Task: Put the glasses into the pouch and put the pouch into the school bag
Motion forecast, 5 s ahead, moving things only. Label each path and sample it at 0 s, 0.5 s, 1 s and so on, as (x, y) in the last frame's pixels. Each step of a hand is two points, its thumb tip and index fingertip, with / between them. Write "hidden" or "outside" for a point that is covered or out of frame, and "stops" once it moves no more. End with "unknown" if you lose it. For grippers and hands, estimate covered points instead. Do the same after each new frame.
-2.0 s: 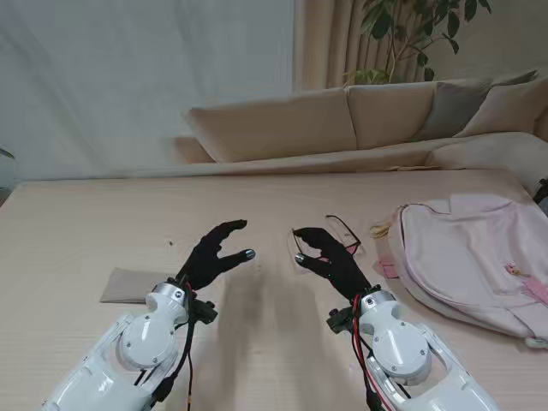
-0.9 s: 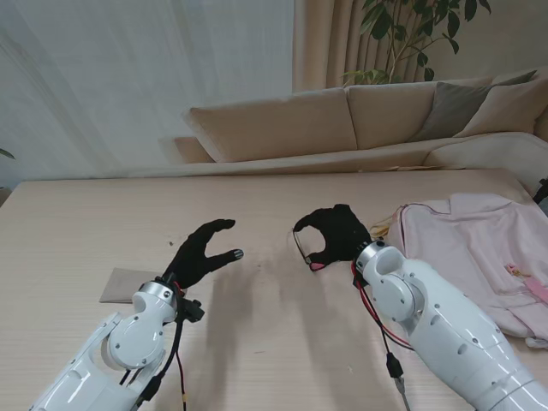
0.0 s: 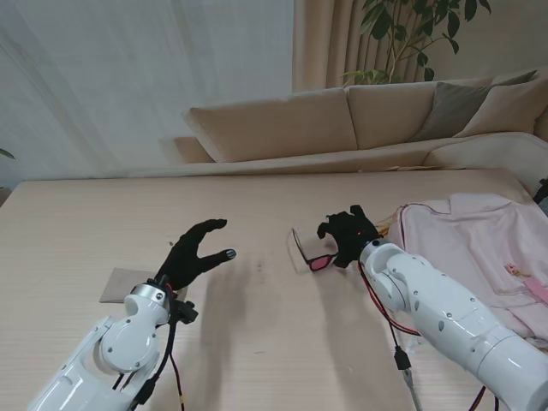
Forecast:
pink-lensed glasses: (326, 244) (329, 242) (314, 237) (293, 223) (265, 221) (249, 229) (242, 229) (248, 224) (251, 225) (254, 228) (256, 233)
left robot hand: (234, 253)/(225, 223) (234, 253)/(225, 223) (229, 252)/(220, 223) (220, 254)/(211, 239) (235, 271)/(227, 247) (241, 275)/(232, 242) (245, 269)/(236, 238) (241, 264)/(230, 234) (243, 267)/(228, 233) (251, 267)/(240, 238) (256, 261)/(253, 246)
right robot hand: (337, 263)/(321, 235) (348, 259)/(338, 246) (330, 250)/(323, 239) (307, 235)/(303, 225) (283, 235)/(278, 227) (266, 246)/(263, 238) (264, 246)/(259, 238) (268, 241)/(264, 234) (269, 240)/(265, 234) (265, 244)/(261, 237) (262, 246)/(257, 237)

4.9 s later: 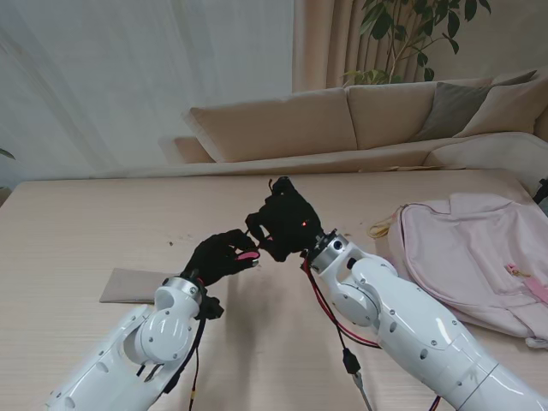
pink-lensed glasses: (257, 233) (253, 234) (250, 235) (248, 237) (246, 241) (245, 242) (254, 236) (264, 229) (274, 224) (279, 231) (283, 234)
left robot hand: (256, 262)/(253, 246) (252, 258)/(248, 248) (243, 258)/(240, 249) (241, 259)/(238, 249) (240, 259)/(237, 249) (241, 259)/(238, 248) (236, 262)/(230, 247) (230, 265)/(221, 246) (215, 280)/(209, 247) (175, 313)/(190, 259) (164, 315)/(184, 265)
right robot hand: (263, 245)/(259, 237) (259, 245)/(250, 230) (260, 229)/(265, 205) (252, 228)/(262, 200) (251, 264)/(249, 220) (253, 270)/(248, 229) (266, 256)/(261, 226) (278, 243)/(274, 223) (290, 232)/(287, 220) (294, 239)/(290, 227) (298, 243)/(295, 231)

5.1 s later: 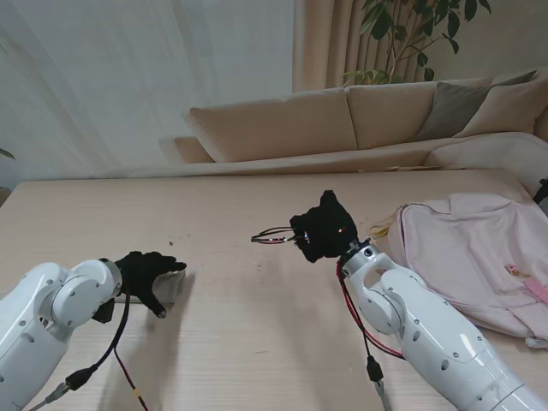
pink-lensed glasses: (283, 235) (287, 234) (288, 235) (288, 237) (287, 237) (288, 237) (276, 238) (259, 241) (254, 241) (245, 242) (244, 242)
grey pouch: (145, 286) (145, 286) (145, 286) (145, 286) (145, 285) (150, 281) (180, 262) (207, 252) (212, 253) (223, 252) (225, 252)
left robot hand: (163, 314)/(184, 266) (166, 315)/(186, 268) (167, 314)/(186, 271) (169, 311)/(186, 270) (171, 308)/(183, 269) (175, 303)/(184, 268) (202, 282)/(211, 248) (228, 270)/(233, 235) (232, 271)/(236, 234) (243, 270)/(246, 232) (249, 265)/(250, 228)
right robot hand: (299, 243)/(295, 231) (303, 243)/(299, 231) (303, 244)/(300, 232) (303, 245)/(300, 233) (302, 246)/(299, 234) (303, 246)/(300, 234) (291, 247)/(288, 235) (273, 249)/(269, 237) (270, 247)/(265, 235) (263, 247)/(256, 231) (255, 245)/(245, 208)

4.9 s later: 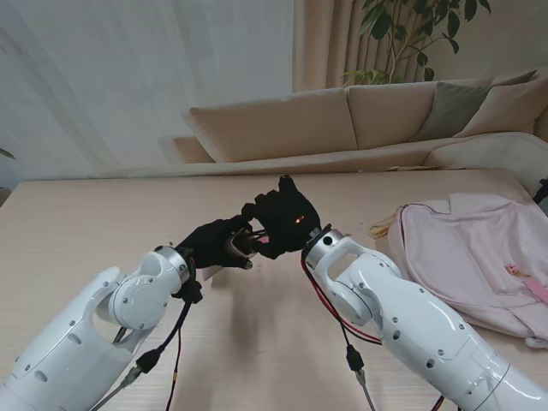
pink-lensed glasses: (244, 242) (243, 242) (242, 243) (241, 241) (241, 237) (240, 233) (243, 231) (248, 230) (253, 230) (255, 226) (256, 218)
grey pouch: (225, 252) (226, 251) (227, 250) (231, 247) (235, 243) (237, 238) (243, 238) (250, 238) (257, 239) (260, 239) (257, 231)
left robot hand: (249, 265)/(250, 229) (248, 264)/(248, 227) (249, 263)/(248, 226) (252, 260)/(250, 222) (256, 253)/(251, 216) (255, 242)/(247, 208) (257, 238)/(249, 206) (260, 236)/(253, 205) (263, 234)/(256, 204) (249, 220)/(233, 177) (253, 242)/(237, 202)
right robot hand: (255, 247)/(244, 214) (253, 247)/(250, 200) (251, 260)/(255, 218) (246, 265)/(255, 225) (244, 262)/(255, 221) (256, 263)/(268, 225) (256, 257)/(268, 222) (254, 250)/(266, 216) (252, 242)/(264, 211) (248, 233)/(264, 208) (247, 223)/(266, 201)

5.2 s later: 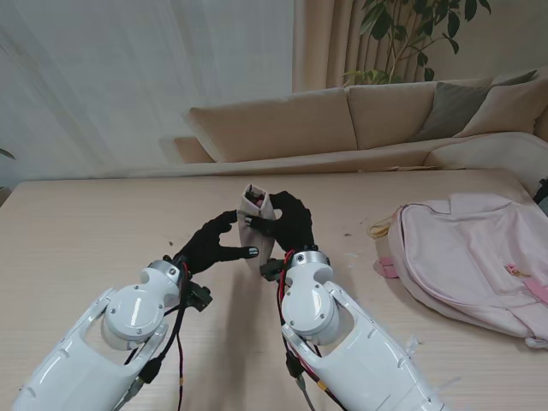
pink-lensed glasses: (256, 216) (252, 219) (253, 224) (243, 220) (238, 229) stops
grey pouch: (256, 228) (251, 232) (251, 236) (241, 230) (230, 235) (227, 238) (229, 238) stops
left robot hand: (256, 252)/(241, 214) (262, 245)/(245, 212) (266, 238)/(247, 210) (257, 232)/(237, 212) (241, 241)/(230, 212) (239, 244)/(230, 214) (241, 244)/(231, 214) stops
right robot hand: (247, 220)/(267, 198) (243, 225)/(262, 201) (244, 230)/(261, 205) (254, 231)/(259, 200) (338, 244)/(342, 208) (385, 255)/(396, 221) (414, 261)/(428, 225) (413, 274)/(425, 238) (416, 282)/(424, 244) (418, 290)/(425, 249) (426, 286)/(427, 252)

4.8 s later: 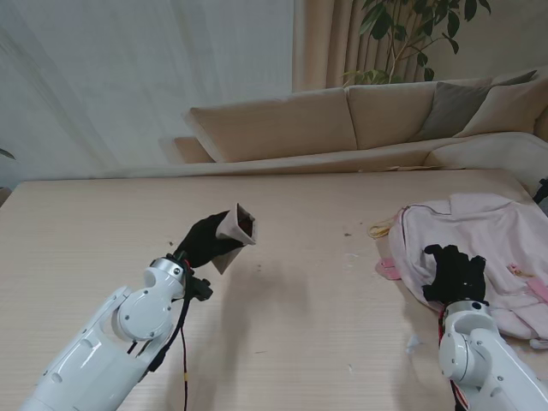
pink-lensed glasses: (240, 231) (240, 231) (240, 231) (241, 231) (241, 230) (239, 231) (232, 237) (220, 246) (215, 247) (224, 228) (244, 238)
grey pouch: (231, 237) (231, 237) (231, 237) (232, 237) (233, 236) (231, 237) (223, 244) (211, 252) (206, 253) (219, 235) (237, 241)
pink school bag: (484, 268) (484, 268) (484, 268) (484, 268) (484, 268) (481, 269) (447, 268) (375, 264) (335, 263) (328, 262) (329, 262)
left robot hand: (243, 243)/(234, 213) (243, 243)/(234, 213) (243, 243)/(234, 213) (244, 243)/(235, 213) (245, 242)/(235, 212) (243, 244)/(233, 213) (234, 251)/(225, 220) (222, 259)/(215, 227) (217, 260)/(210, 229) (232, 241)/(216, 211) (246, 249)/(241, 218)
right robot hand: (425, 291)/(426, 251) (428, 277)/(428, 255) (433, 268)/(433, 254) (431, 270)/(435, 245) (426, 272)/(432, 238) (421, 266)/(426, 245) (379, 259)/(382, 244) (307, 264)/(309, 248) (273, 260)/(270, 244) (282, 239)/(281, 219) (279, 228)/(281, 208)

